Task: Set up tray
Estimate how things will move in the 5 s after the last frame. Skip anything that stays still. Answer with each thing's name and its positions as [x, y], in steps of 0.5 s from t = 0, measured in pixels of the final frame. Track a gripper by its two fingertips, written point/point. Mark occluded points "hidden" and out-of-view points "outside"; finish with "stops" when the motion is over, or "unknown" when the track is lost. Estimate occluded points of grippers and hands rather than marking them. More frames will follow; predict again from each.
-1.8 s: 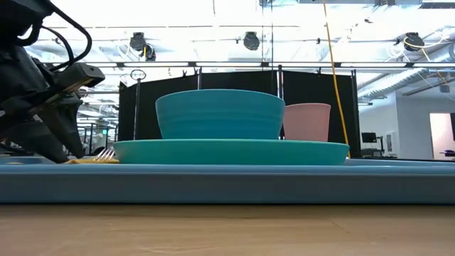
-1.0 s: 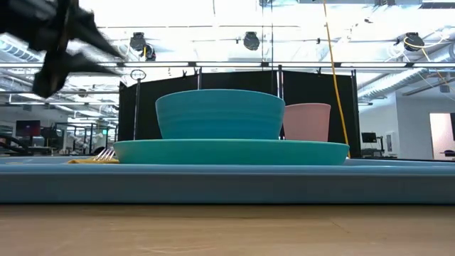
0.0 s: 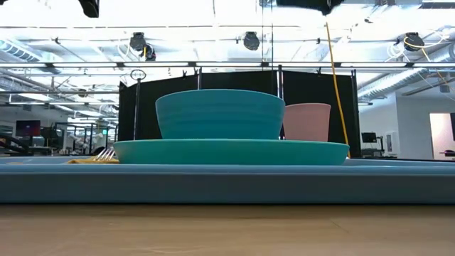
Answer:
robot's right gripper: [276, 7]/[276, 7] [286, 44]/[286, 44] [301, 83]/[304, 83] [314, 114]/[322, 117] [341, 145]/[349, 145] [350, 153]/[359, 153] [350, 163]/[359, 162] [353, 163]/[362, 163] [357, 168]/[363, 168] [358, 168]/[359, 168] [354, 162]/[355, 162]

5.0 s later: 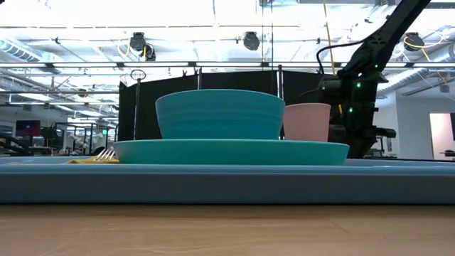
spoon with orange handle: hidden [340, 139] [294, 102] [265, 45] [261, 14] hidden hidden hidden hidden hidden hidden
robot's left gripper: outside outside outside outside outside outside outside/[172, 0] outside outside outside outside
robot's right gripper: [354, 162]/[355, 162] [332, 134]/[333, 134] [291, 98]/[291, 98] [256, 29]/[256, 29] outside outside outside outside outside outside outside

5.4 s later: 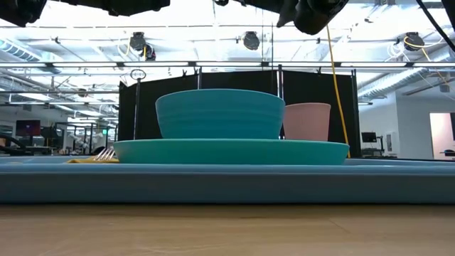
spoon with orange handle: hidden hidden hidden [121, 4] [104, 33] [93, 57] [77, 57] [71, 65] [68, 64] [82, 63] [94, 61]
robot's left gripper: outside [161, 1]/[161, 1] outside [126, 7]/[126, 7] [100, 46]/[100, 45] [90, 67]/[90, 66] [67, 71]/[67, 70] [61, 85]/[60, 84] [58, 84]/[58, 83] [72, 92]/[72, 91] [70, 95]/[70, 94]
robot's right gripper: outside outside outside [220, 0]/outside [243, 9]/[252, 5] [245, 22]/[254, 17] [238, 16]/[246, 14] [225, 22]/[230, 25] outside [213, 11]/[209, 26] [202, 9]/[197, 24]

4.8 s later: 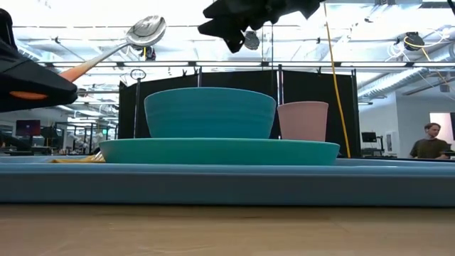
spoon with orange handle: [91, 62] [100, 61] [104, 60] [106, 60] [108, 62] [112, 61] [118, 48] [125, 34] [115, 62] [100, 100] [80, 119]
robot's left gripper: [75, 94]/[74, 92] [79, 96]/[79, 95] [82, 95]/[82, 94] [89, 97]/[89, 96] [89, 98]/[89, 97] [92, 98]/[92, 96] [74, 102]/[71, 82] outside outside outside outside
robot's right gripper: [202, 17]/[199, 31] outside/[186, 14] [178, 11]/[178, 27] [177, 7]/[177, 25] [172, 17]/[172, 33] [169, 18]/[169, 19] [170, 25]/[170, 25] [171, 22]/[171, 22] [169, 28]/[169, 28] [143, 75]/[143, 75] [134, 99]/[134, 99]

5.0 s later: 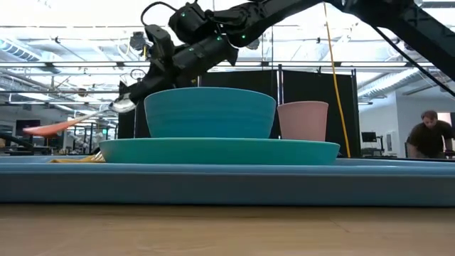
spoon with orange handle: [80, 119] [80, 126] [81, 134] [82, 142] [84, 144] [85, 149] [86, 151] [88, 152] [90, 152] hidden hidden
robot's right gripper: [134, 99]/[134, 99] [136, 102]/[136, 102] [134, 120]/[134, 120] [134, 119]/[134, 119] [133, 119]/[133, 119] [132, 133]/[132, 133] [132, 132]/[132, 132] [131, 130]/[132, 131] [129, 128]/[132, 132] [126, 124]/[130, 131] [119, 120]/[124, 128]

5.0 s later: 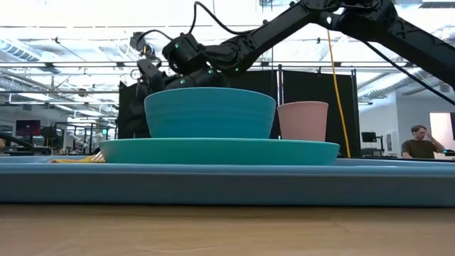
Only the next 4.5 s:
robot's left gripper: outside outside outside outside outside outside [148, 6]/outside [159, 13]/[156, 4] [157, 12]/[153, 2] [157, 12]/[153, 2]
robot's right gripper: [119, 120]/[124, 128] [128, 53]/[129, 60] [213, 31]/[213, 32] [327, 50]/[326, 50] outside outside outside outside outside outside

